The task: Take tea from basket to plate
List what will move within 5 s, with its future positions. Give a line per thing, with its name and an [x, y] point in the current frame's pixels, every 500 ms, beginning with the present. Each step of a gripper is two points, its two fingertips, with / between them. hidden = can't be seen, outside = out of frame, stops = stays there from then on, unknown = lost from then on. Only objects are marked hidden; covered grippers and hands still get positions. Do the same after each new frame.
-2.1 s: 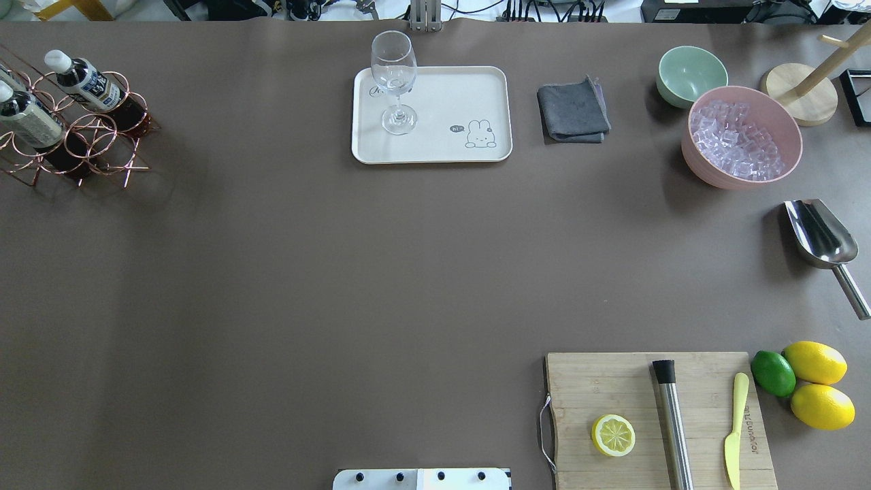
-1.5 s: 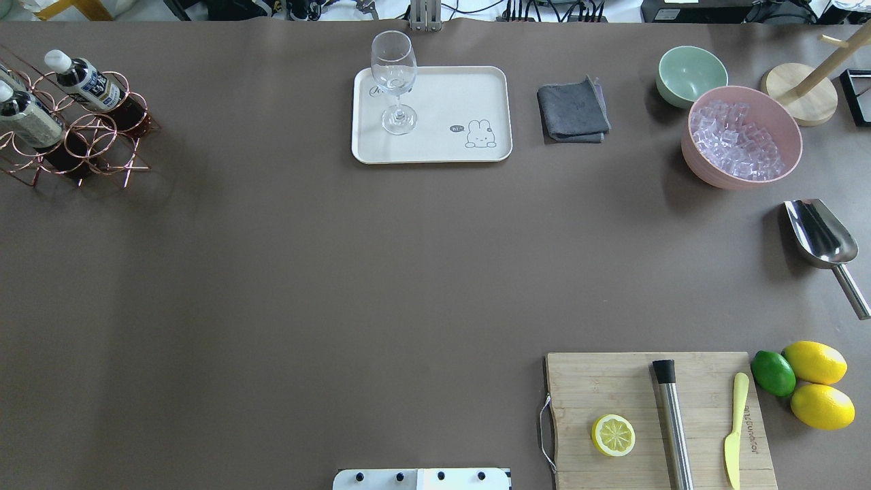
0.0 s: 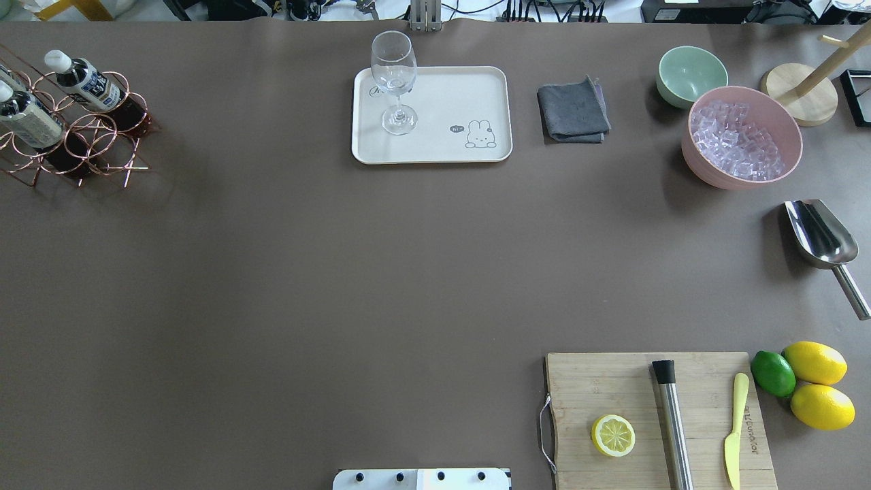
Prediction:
copper wire basket: [57, 120] [57, 120] [57, 120] [57, 120] [57, 120] [57, 120] [58, 120] [59, 118] [83, 119] [157, 142] [231, 166]
tea bottle with white cap: [98, 91] [98, 91] [98, 91] [98, 91] [98, 91] [98, 91] [100, 92] [103, 87] [131, 84] [215, 105] [296, 128]
tea bottle with white cap: [39, 129] [39, 129] [39, 129] [39, 129] [39, 129] [39, 129] [40, 129] [40, 126] [64, 127] [146, 156] [227, 185]
tea bottle with white cap: [5, 87] [5, 87] [5, 87] [5, 87] [5, 87] [5, 87] [5, 87] [5, 84] [26, 85] [96, 108] [167, 132]
robot's left gripper: outside outside outside outside outside outside outside outside outside [12, 17]/outside [155, 77]/[159, 59]

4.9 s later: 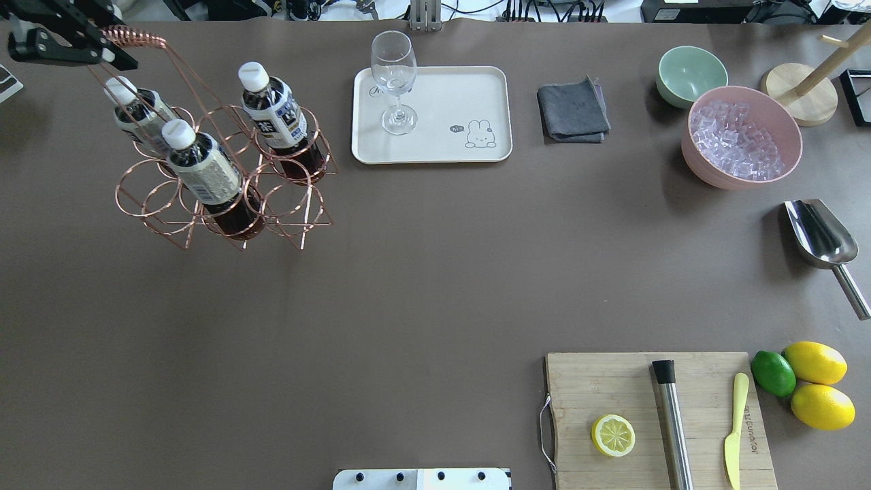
copper wire basket: [218, 161] [290, 189] [361, 217] [428, 244] [442, 260] [456, 275] [461, 281] [454, 271] [440, 262] [445, 269] [445, 259]
tea bottle with white cap: [283, 122] [354, 151] [424, 179] [490, 205] [504, 220] [517, 235] [522, 239] [514, 229] [501, 222] [503, 229] [502, 217]
tea bottle with white cap: [214, 180] [286, 208] [358, 237] [426, 264] [441, 280] [456, 297] [461, 302] [454, 293] [441, 285] [446, 294] [445, 283]
tea bottle with white cap: [154, 127] [225, 155] [297, 184] [363, 211] [375, 229] [388, 246] [392, 253] [385, 245] [372, 236] [374, 246] [374, 236]
robot's left gripper: [129, 65]/[133, 47] [264, 129]/[268, 111] [345, 130]/[347, 111] [418, 178]/[420, 158] [449, 191]/[451, 171] [458, 207]/[458, 186] [461, 217]/[461, 197] [450, 214]/[450, 194] [442, 209]/[442, 188] stops
robot's right gripper: outside outside outside outside outside outside outside [859, 164]/outside [850, 155]/outside [808, 171]/[852, 153] [743, 175]/[785, 155]

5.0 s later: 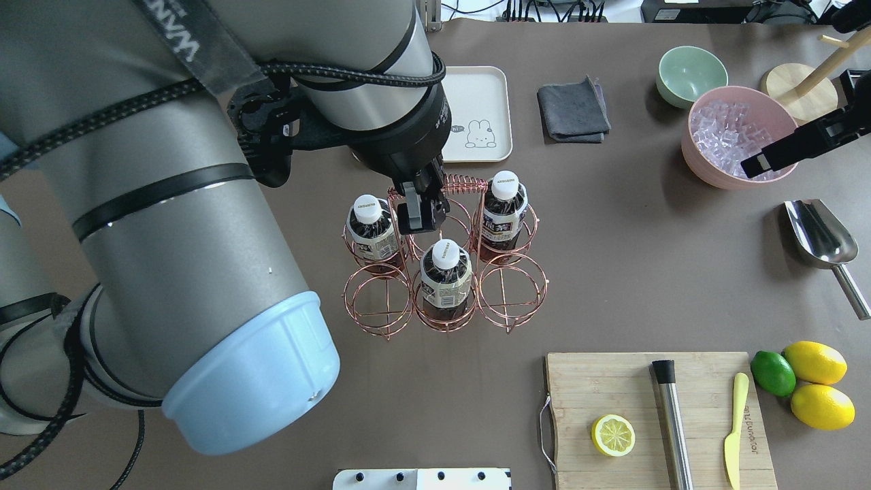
copper wire basket: [445, 259] [443, 266] [441, 269] [439, 269] [437, 268] [436, 279] [434, 290] [441, 297] [446, 302] stops
tea bottle with white cap: [502, 216] [500, 228] [498, 231] [495, 231] [493, 230] [491, 244] [489, 257] [495, 264] stops
tea bottle with white cap: [445, 282] [443, 290] [441, 294] [439, 293] [437, 292] [436, 303] [436, 315] [442, 320] stops
tea bottle with white cap: [374, 235] [372, 245] [371, 249] [370, 249] [369, 248] [371, 258] [374, 267] [381, 273] stops
robot's left gripper: [440, 210]/[439, 190] [441, 214]/[440, 194] [439, 217]/[438, 197] [438, 217]/[437, 198] [434, 219]/[434, 200] [443, 244]/[442, 226] [439, 253]/[439, 235] [438, 256]/[438, 238] [439, 261]/[439, 243] stops
robot's right gripper: [738, 174]/[780, 155] [709, 172]/[747, 148] [683, 185]/[712, 153] [672, 187]/[700, 154] [668, 184]/[694, 149] [642, 180]/[666, 141] [608, 179]/[634, 138] [566, 193]/[592, 150] [547, 204]/[575, 158] [538, 215]/[564, 168] [510, 244]/[533, 195]

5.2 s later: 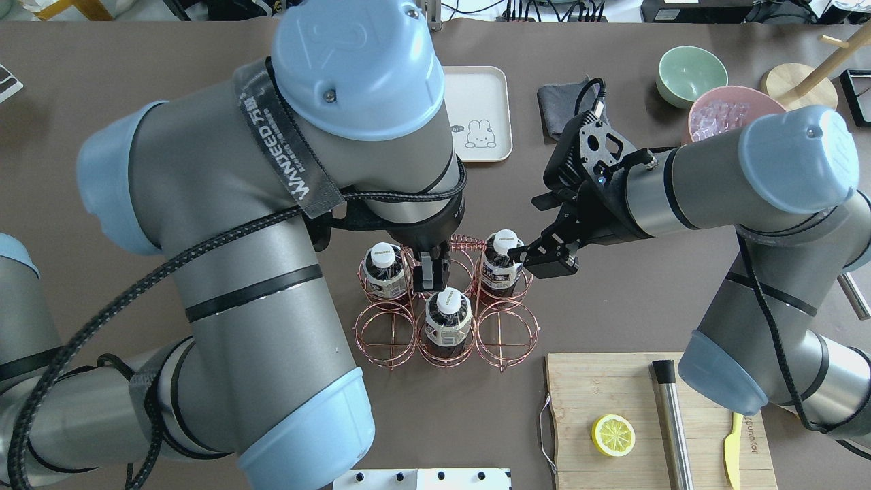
robot's right gripper: [505, 256]/[527, 206] [505, 264]/[519, 230] [496, 272]/[510, 238] [492, 268]/[506, 235] [493, 264]/[505, 233] [493, 262]/[506, 234] [493, 261]/[505, 235] [494, 256]/[503, 238] [493, 257]/[502, 238] [493, 264]/[501, 243] [500, 276]/[508, 254]

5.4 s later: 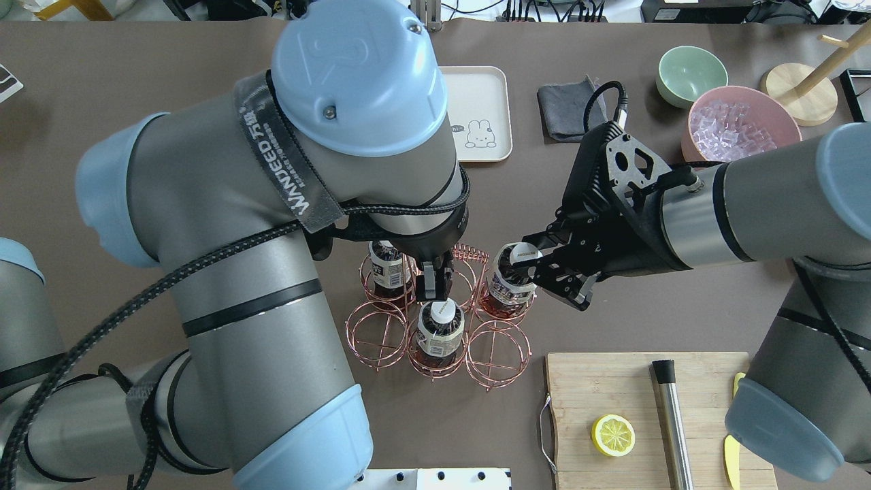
copper wire basket: [441, 313] [449, 306] [452, 304] [452, 304] [452, 304] [452, 304] [452, 303] [453, 301] [447, 283] [366, 273] [264, 268]
tea bottle with white cap: [512, 280] [529, 252] [554, 204] [564, 144] [542, 112] [521, 80] [500, 53] [488, 52] [474, 67] [469, 73] [468, 75]
tea bottle with white cap: [438, 335] [449, 329] [452, 327] [452, 327] [452, 327] [452, 327] [452, 326] [454, 323] [446, 305] [361, 295] [255, 288]
tea bottle with white cap: [389, 268] [389, 271] [389, 272] [389, 272] [389, 272] [389, 272] [389, 272] [390, 270] [380, 252] [301, 239] [204, 227]
robot's left gripper: [445, 270]/[445, 252] [444, 269]/[445, 251] [444, 269]/[444, 251] [444, 267]/[444, 249] [444, 267]/[444, 249] [443, 266]/[444, 248] [443, 266]/[444, 248] [444, 266]/[444, 248] [432, 251]/[432, 232] [374, 203]/[373, 183] [201, 156]/[204, 135]
robot's right gripper: [510, 272]/[518, 249] [535, 239]/[543, 216] [561, 180]/[572, 159] [571, 109]/[583, 92] [543, 53]/[557, 39] [499, 15]/[513, 3] [480, 3]/outside [470, 15]/[484, 6] [456, 31]/[471, 23] [457, 37]/[471, 28] [459, 43]/[473, 34]

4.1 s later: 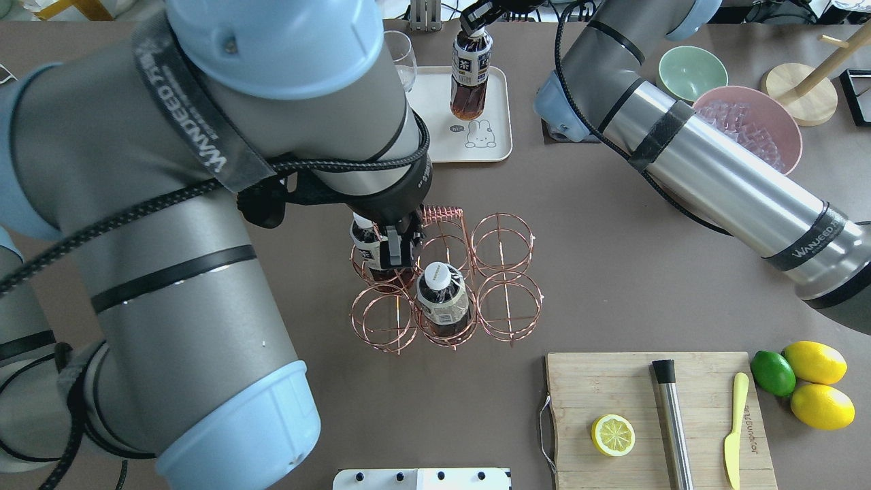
copper wire basket: [445, 278] [343, 272] [241, 266] [139, 259] [48, 229] [15, 242] [9, 204] [4, 195] [3, 196] [3, 198] [5, 190]
tea bottle with white cap: [444, 301] [337, 294] [231, 287] [124, 278] [13, 252] [3, 277] [3, 236] [1, 227] [1, 230] [2, 234] [2, 225]
tea bottle with white cap: [377, 248] [279, 236] [182, 224] [85, 212] [3, 188] hidden hidden hidden hidden hidden hidden
robot's left gripper: [422, 240]/[422, 221] [347, 189]/[347, 169] [156, 161]/[159, 140] outside/[6, 150] outside outside outside outside outside outside outside
robot's right gripper: [455, 33]/[470, 25] [458, 39]/[472, 30] [458, 44]/[472, 35] [457, 48]/[481, 32] [453, 45]/[493, 19] [530, 51]/[572, 23] [700, 85]/[745, 65] [860, 106]/outside outside outside outside

